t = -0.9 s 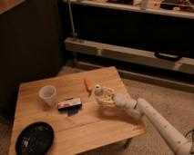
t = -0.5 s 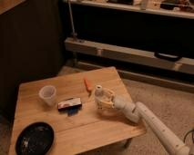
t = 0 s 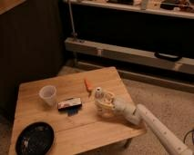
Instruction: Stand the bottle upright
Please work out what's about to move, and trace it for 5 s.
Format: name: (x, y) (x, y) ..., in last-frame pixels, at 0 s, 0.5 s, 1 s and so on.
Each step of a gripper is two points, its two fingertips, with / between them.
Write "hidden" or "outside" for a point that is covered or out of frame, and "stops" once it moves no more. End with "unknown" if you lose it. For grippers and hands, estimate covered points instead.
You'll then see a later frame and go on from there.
clear plastic bottle with white cap: (102, 103) (105, 103) (105, 104) (105, 104) (105, 105) (105, 105) (105, 105) (105, 105) (105, 105) (106, 106) (105, 103)
robot's right gripper: (100, 96)/(100, 95) (103, 97)/(104, 96) (104, 97)/(104, 96) (103, 98)/(104, 97) (103, 99)/(103, 98) (103, 99)/(103, 98) (103, 101)/(103, 100) (102, 103)/(103, 98) (101, 109)/(105, 93) (102, 111)/(107, 93) (108, 113)/(112, 95)

